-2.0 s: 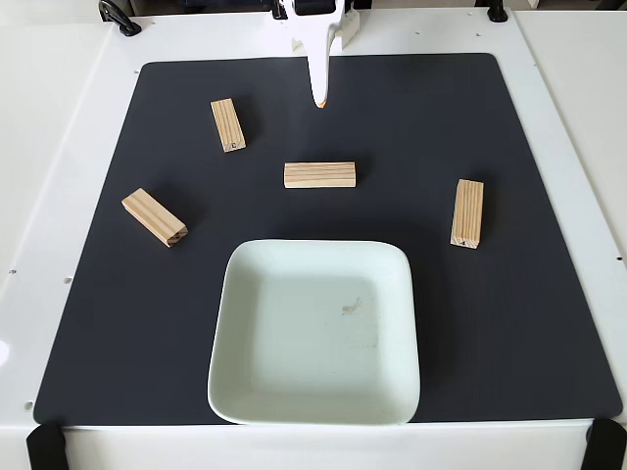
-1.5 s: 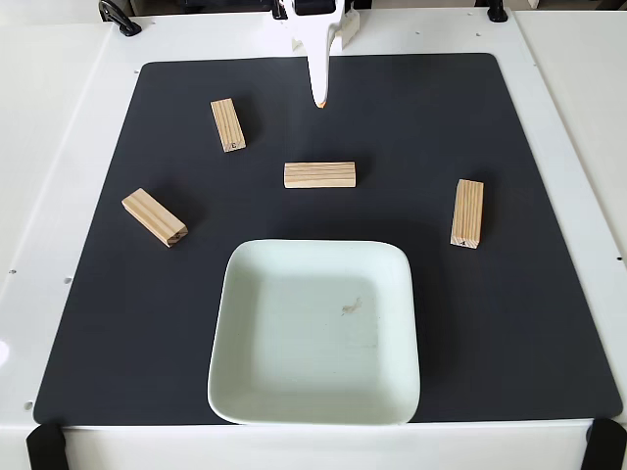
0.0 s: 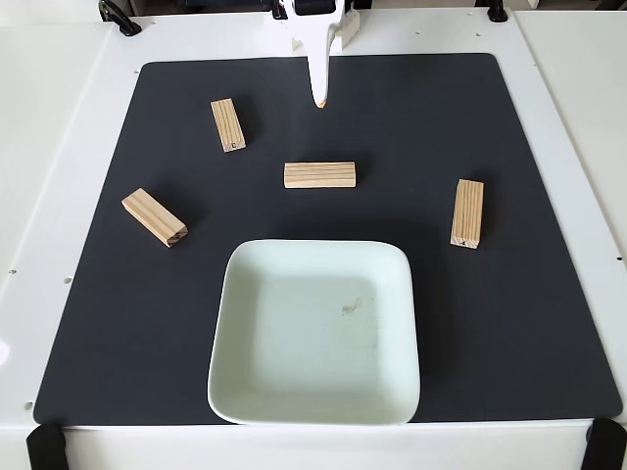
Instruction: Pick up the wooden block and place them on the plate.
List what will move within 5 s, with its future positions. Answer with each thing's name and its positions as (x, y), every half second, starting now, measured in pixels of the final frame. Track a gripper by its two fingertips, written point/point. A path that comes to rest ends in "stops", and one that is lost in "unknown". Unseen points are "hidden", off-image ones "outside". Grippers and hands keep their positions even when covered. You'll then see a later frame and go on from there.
wooden block: (319, 175) (319, 175) (319, 175) (319, 175) (319, 175) (319, 175) (319, 175) (319, 175) (320, 176) (320, 177) (300, 221)
gripper: (320, 111)/(320, 111) (320, 82)/(320, 82) (317, 64)/(317, 64) (306, 111)/(305, 111) (306, 113)/(301, 142) (306, 140)/(304, 171) (312, 156)/(312, 188) (317, 165)/(317, 197) (315, 174)/(317, 198) (315, 171)/(316, 181) (308, 136)/(308, 139)

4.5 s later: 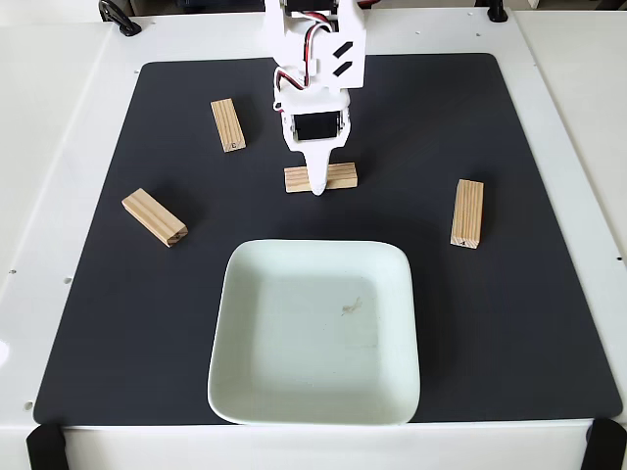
wooden block: (320, 177) (300, 221) (279, 264) (295, 344) (312, 349) (305, 359) stops
gripper: (315, 171)/(316, 181) (308, 136)/(308, 139) (274, 271)/(272, 275) (299, 343)/(298, 351) (304, 345)/(301, 363) (289, 299)/(273, 320) (290, 141)/(289, 141) (276, 99)/(276, 99) (185, 101)/(184, 101) (144, 186)/(143, 186) (148, 202)/(97, 224)

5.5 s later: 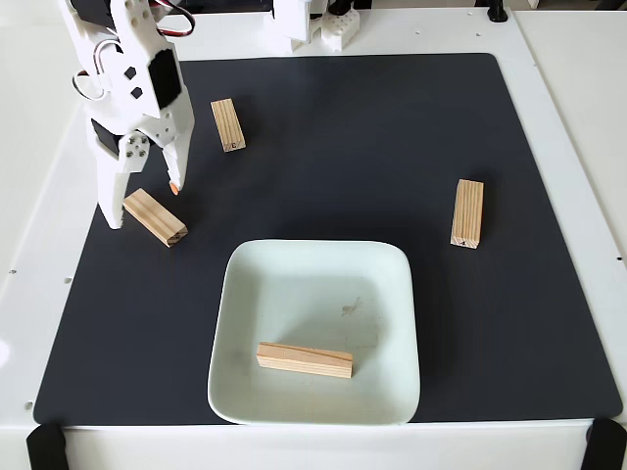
wooden block: (155, 217) (155, 217) (155, 217) (158, 214) (161, 202) (186, 208) (256, 253) (277, 298) (286, 342) (296, 386) (296, 386)
gripper: (176, 195)/(128, 224) (182, 196)/(137, 225) (177, 207)/(129, 236) (176, 212)/(145, 231) (172, 209)/(160, 217) (184, 172)/(171, 174) (262, 236)/(253, 235) (334, 324)/(331, 329) (336, 328)/(333, 333) (321, 312)/(309, 328) (317, 205)/(313, 205)

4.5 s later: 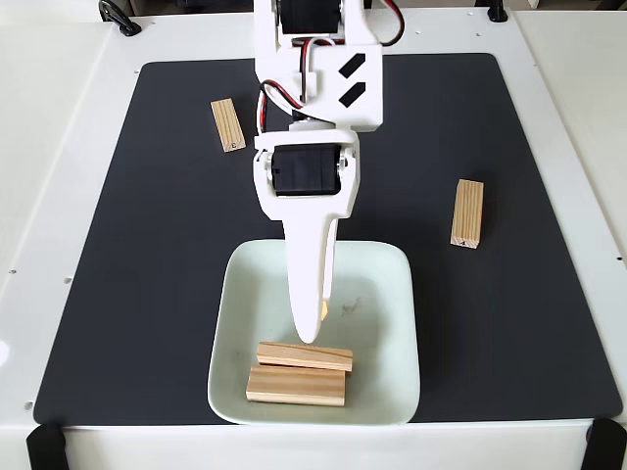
gripper: (321, 312)/(309, 328) (317, 205)/(313, 205) (324, 142)/(324, 142) (300, 103)/(300, 103) (245, 87)/(245, 87) (262, 92)/(262, 92) (266, 96)/(266, 96) (259, 107)/(257, 108) (259, 94)/(206, 104) (252, 111)/(202, 121) (241, 124)/(208, 131)

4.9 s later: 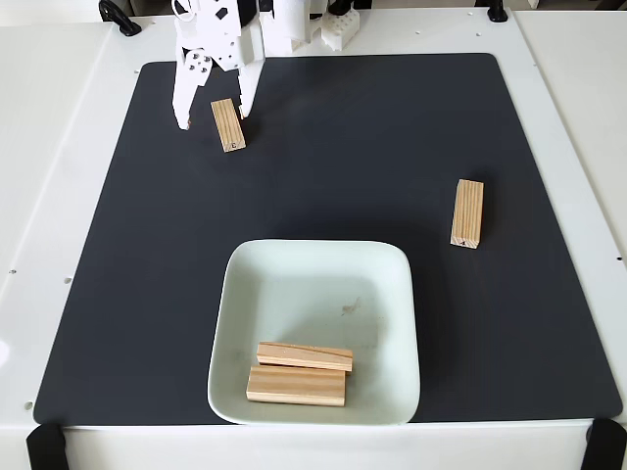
wooden block: (305, 357) (305, 357) (305, 357) (305, 357) (305, 357) (305, 357) (305, 357) (305, 357) (305, 350) (306, 345) (306, 345)
wooden block: (228, 125) (228, 125) (228, 125) (240, 122) (262, 138) (314, 242) (311, 300) (295, 318) (295, 353) (295, 374) (295, 374)
gripper: (243, 121)/(200, 131) (244, 126)/(218, 132) (245, 131)/(221, 137) (245, 130)/(233, 133) (274, 146)/(264, 148) (338, 263)/(337, 266) (321, 306)/(320, 311) (301, 321)/(298, 326) (302, 319)/(287, 346) (358, 247)/(361, 252) (368, 138)/(368, 138)

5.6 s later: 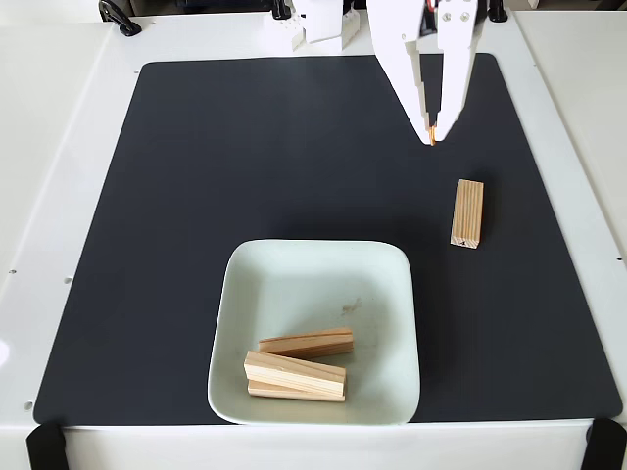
wooden block: (467, 213) (467, 213) (467, 213) (467, 213) (467, 213) (467, 213) (466, 212) (472, 191) (474, 81) (402, 102) (306, 208)
gripper: (431, 147)/(431, 147) (450, 193)/(451, 193) (454, 193)/(483, 195) (452, 195)/(504, 198) (444, 212)/(491, 217) (456, 219)/(505, 223) (460, 220)/(476, 221) (466, 192)/(483, 192) (455, 92)/(474, 88) (371, 123)/(381, 114) (293, 238)/(295, 241)

